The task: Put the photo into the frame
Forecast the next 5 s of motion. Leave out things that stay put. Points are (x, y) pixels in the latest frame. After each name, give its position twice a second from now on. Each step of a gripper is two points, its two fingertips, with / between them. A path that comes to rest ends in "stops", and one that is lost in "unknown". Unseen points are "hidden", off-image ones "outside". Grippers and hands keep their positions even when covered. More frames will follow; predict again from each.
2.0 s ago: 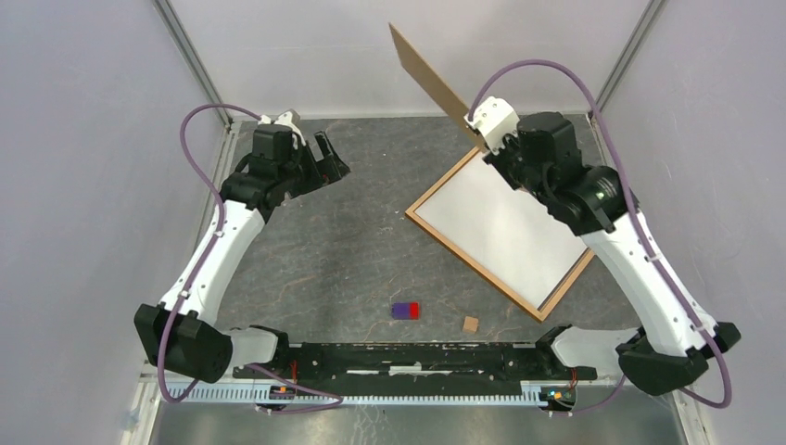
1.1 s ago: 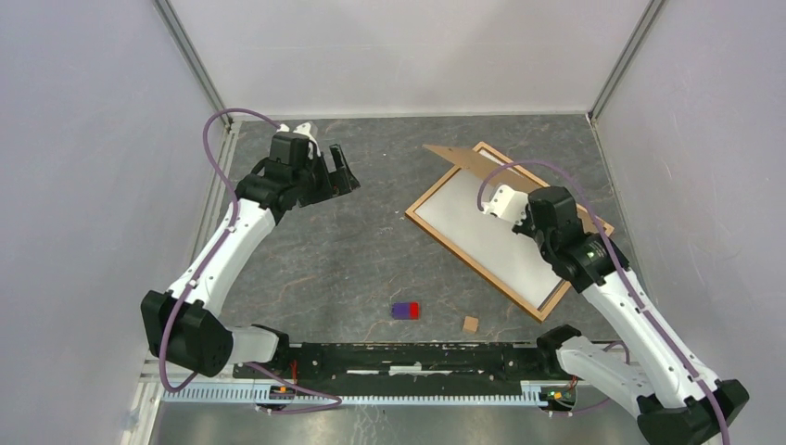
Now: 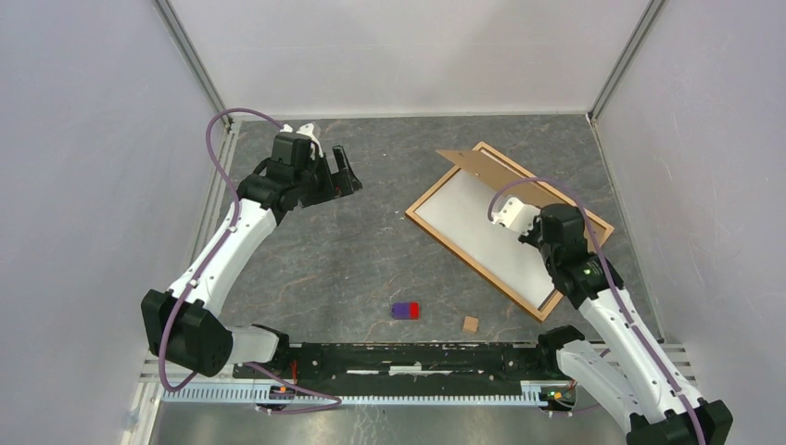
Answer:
brown backing board: (519, 195) (517, 203) (513, 213) (510, 225) (510, 225) (510, 225) (511, 225) (512, 224) (514, 218) (507, 222) (501, 218)
robot's left gripper: (329, 195)/(360, 186) (330, 195)/(361, 186) (330, 195)/(361, 186) (330, 198)/(361, 189) (357, 213)/(383, 204) (363, 215)/(387, 205) (363, 216)/(388, 206) (363, 216)/(388, 206) (363, 222)/(390, 209) (395, 238)/(419, 219) (412, 243)/(433, 221)
robot's right gripper: (556, 221)/(556, 221) (552, 227)/(558, 220) (529, 255)/(551, 225) (502, 258)/(528, 231) (471, 267)/(491, 256) (464, 247)/(480, 235) (460, 248)/(476, 235) (464, 245)/(475, 237) (462, 234)/(468, 230) (454, 224)/(480, 212) (471, 267)/(479, 261)

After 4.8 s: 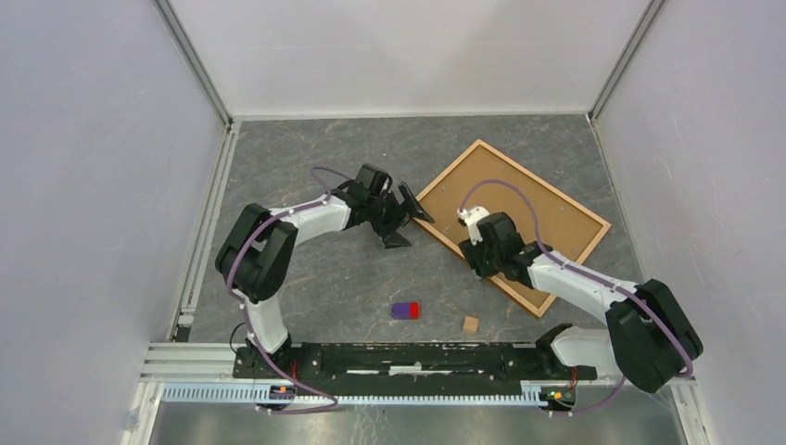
wooden picture frame: (507, 222) (487, 208) (467, 204) (463, 204) (458, 205) (450, 207) (445, 208) stops
brown backing board: (507, 222) (487, 208) (467, 204) (463, 204) (458, 205) (450, 207) (445, 208) stops
robot's left gripper: (411, 243)/(432, 221) (396, 235)/(415, 212) (368, 214)/(391, 198) (394, 224)/(419, 215) (393, 221)/(415, 217) (381, 216)/(389, 216) stops
robot's right gripper: (471, 268)/(486, 259) (447, 236)/(447, 236) (391, 200)/(418, 193) (513, 194)/(545, 196) (511, 230)/(534, 234) (498, 244)/(521, 244) (497, 235)/(515, 232) (498, 227)/(512, 224) (503, 221)/(509, 221) (500, 224)/(507, 223) (484, 177)/(503, 175)

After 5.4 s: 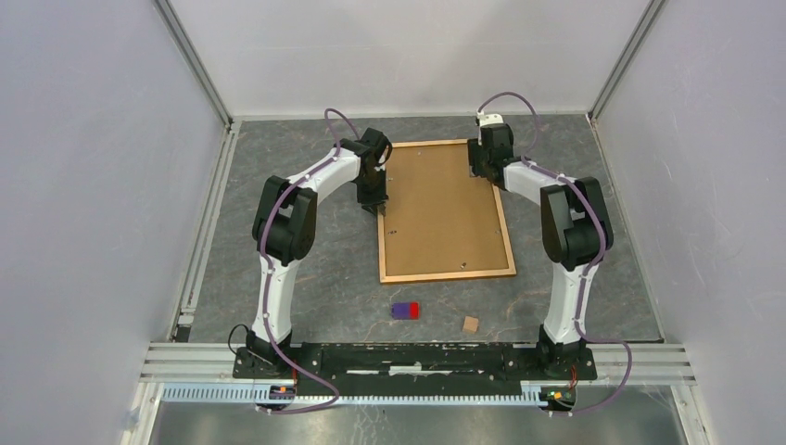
wooden picture frame: (442, 209) (442, 209) (442, 209) (442, 209) (441, 210) (441, 210) (441, 210) (433, 213) (391, 211) stops
brown backing board: (442, 209) (442, 209) (442, 209) (442, 209) (441, 210) (441, 210) (441, 210) (433, 213) (391, 211) stops
robot's left gripper: (380, 215)/(384, 214) (380, 215)/(384, 215) (380, 215)/(385, 214) (380, 215)/(385, 214) (379, 215)/(383, 215) (365, 211)/(392, 211) (369, 175)/(400, 175) (372, 177)/(402, 176) (340, 180)/(372, 169) (329, 270)/(346, 249) (343, 280)/(349, 268)
robot's right gripper: (477, 167)/(494, 164) (480, 169)/(496, 167) (482, 166)/(496, 164) (490, 165)/(493, 165) (486, 169)/(499, 167) (494, 195)/(528, 191) (493, 247)/(518, 244) (488, 257)/(498, 259) (414, 257)/(433, 255) (438, 243)/(462, 235) (456, 250)/(481, 243)

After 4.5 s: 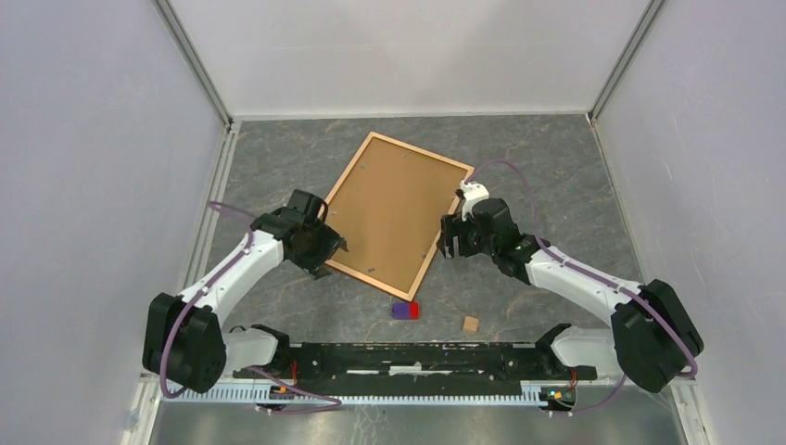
wooden picture frame: (388, 211) (388, 211) (393, 208) (404, 211) (414, 232) (416, 229) stops
brown backing board: (388, 211) (388, 211) (393, 208) (404, 211) (414, 232) (416, 229) stops
robot's left gripper: (330, 271)/(345, 250) (344, 278)/(349, 268) (344, 256)/(348, 252) (332, 242)/(337, 241) (330, 238)/(335, 238) (332, 229)/(337, 229) (333, 230)/(337, 230) (334, 232)/(338, 232) (334, 233)/(339, 233) (326, 229)/(347, 226) (328, 267)/(351, 251)
robot's right gripper: (438, 243)/(463, 235) (456, 250)/(481, 243) (465, 246)/(491, 241) (479, 221)/(507, 217) (479, 207)/(504, 202) (479, 211)/(499, 207) (479, 204)/(497, 201) (488, 200)/(490, 200) (489, 203)/(492, 202) (489, 208)/(505, 206) (490, 208)/(509, 206)

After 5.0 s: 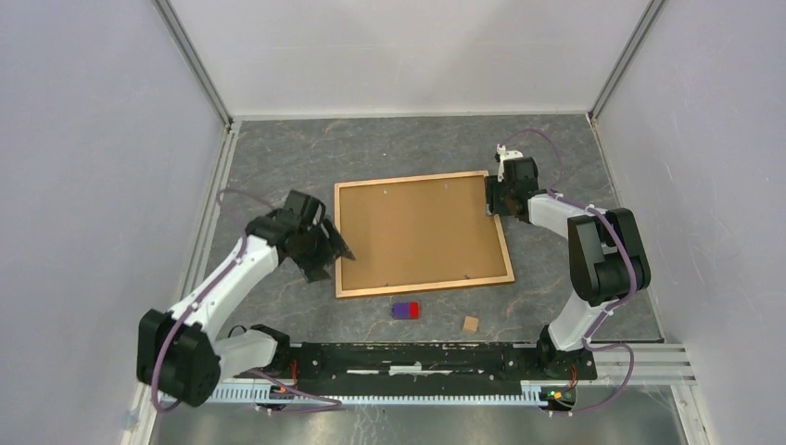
wooden picture frame: (420, 232) (420, 232) (420, 232) (421, 228) (425, 210) (422, 202) (411, 202) (401, 203) stops
brown backing board: (420, 232) (420, 232) (420, 232) (421, 228) (425, 210) (422, 202) (411, 202) (401, 203) stops
robot's left gripper: (331, 275)/(353, 257) (356, 294)/(364, 274) (364, 290)/(371, 269) (358, 310)/(368, 285) (371, 271)/(374, 262) (349, 220)/(354, 215) (333, 219)/(355, 204) (347, 247)/(362, 231) (355, 239)/(358, 237) (343, 231)/(348, 229) (343, 230)/(347, 229)
robot's right gripper: (490, 208)/(508, 206) (489, 208)/(507, 206) (487, 208)/(504, 206) (486, 208)/(503, 206) (491, 206)/(505, 205) (482, 222)/(495, 221) (447, 247)/(464, 245) (458, 215)/(486, 208) (469, 214)/(498, 208) (462, 204)/(486, 197) (460, 215)/(479, 207)

